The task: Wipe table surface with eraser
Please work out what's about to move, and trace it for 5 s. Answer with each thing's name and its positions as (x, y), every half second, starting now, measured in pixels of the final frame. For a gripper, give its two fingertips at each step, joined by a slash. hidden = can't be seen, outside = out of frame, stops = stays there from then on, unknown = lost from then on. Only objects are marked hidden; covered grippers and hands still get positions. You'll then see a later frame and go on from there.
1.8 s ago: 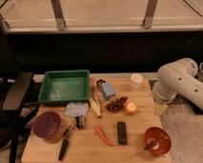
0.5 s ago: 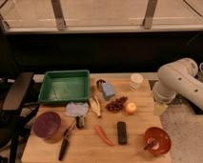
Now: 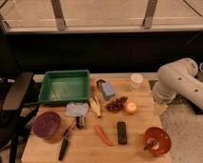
robot's right gripper: (156, 116)/(152, 97) (156, 115)/(151, 97) (144, 116)/(140, 99) (135, 127)/(123, 110) (134, 133)/(120, 116) (135, 130)/(118, 120) (135, 130)/(117, 121) (131, 132)/(114, 126) (127, 133)/(115, 130) (122, 129)/(120, 129) (117, 128)/(116, 128)

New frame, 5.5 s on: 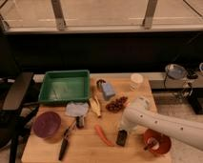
black rectangular eraser: (123, 135) (124, 128) (117, 130) (119, 135) (131, 132) (131, 128) (119, 129) (119, 138) (125, 137) (122, 129) (118, 129)
robot's right gripper: (123, 133)/(121, 132) (126, 125)/(125, 125) (115, 127)/(113, 127) (116, 135)/(115, 134) (133, 131)/(132, 130) (133, 126)/(132, 126) (117, 127)/(115, 127) (116, 136)/(115, 136) (127, 138)/(126, 138) (123, 125)/(122, 125) (117, 126)/(116, 126)

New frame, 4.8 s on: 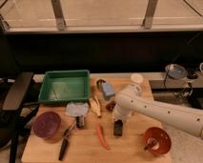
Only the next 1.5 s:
black rectangular eraser: (119, 125) (119, 134) (126, 136) (127, 128)
robot's right gripper: (119, 124)/(117, 124) (118, 134)/(116, 133) (127, 135)/(126, 135) (125, 126)/(124, 126)

